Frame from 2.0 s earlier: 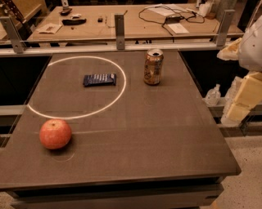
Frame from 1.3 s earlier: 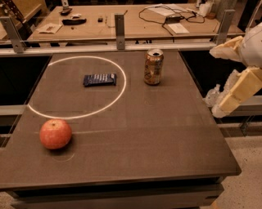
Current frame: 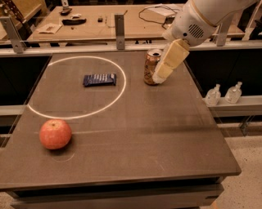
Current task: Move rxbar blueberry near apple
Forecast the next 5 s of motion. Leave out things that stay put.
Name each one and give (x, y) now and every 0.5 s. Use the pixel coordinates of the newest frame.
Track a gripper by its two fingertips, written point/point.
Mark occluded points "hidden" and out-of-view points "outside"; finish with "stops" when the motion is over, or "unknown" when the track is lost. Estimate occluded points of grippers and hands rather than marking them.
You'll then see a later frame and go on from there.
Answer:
robot gripper: (157, 80)/(164, 36) (151, 76)/(159, 32) (142, 69)/(149, 26) (137, 72)/(141, 34) (132, 76)/(132, 42) (126, 79)/(126, 49) (120, 81)/(122, 52) (116, 84)/(119, 55) (113, 87)/(116, 58) (108, 90)/(112, 61) (105, 93)/(108, 64)

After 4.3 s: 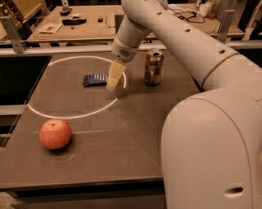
blue rxbar snack bar: (100, 80) (100, 80) (100, 80) (100, 80) (99, 82) (99, 84) (103, 85) (103, 87) (100, 90) (95, 95) (91, 98)
robot gripper: (110, 89)/(114, 60) (106, 92)/(110, 63) (104, 96)/(106, 67) (104, 97)/(106, 69) (103, 93)/(105, 74) (103, 89)/(104, 80) (108, 90)/(108, 81) (110, 93)/(109, 83) (108, 96)/(106, 86) (104, 101)/(101, 89) (100, 104)/(97, 92)

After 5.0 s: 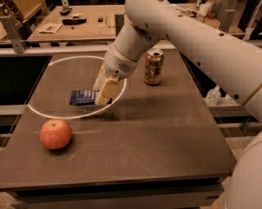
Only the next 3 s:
blue rxbar snack bar: (91, 98) (84, 104) (77, 111) (73, 115) (72, 118) (73, 119) (77, 121)
red apple: (56, 134) (56, 134) (56, 135) (56, 138) stops
robot gripper: (100, 104)/(97, 92) (93, 110)/(89, 99) (86, 117)/(82, 105) (83, 121)/(79, 109) (81, 123)/(77, 112) (82, 123)/(78, 111) (83, 120)/(78, 109)

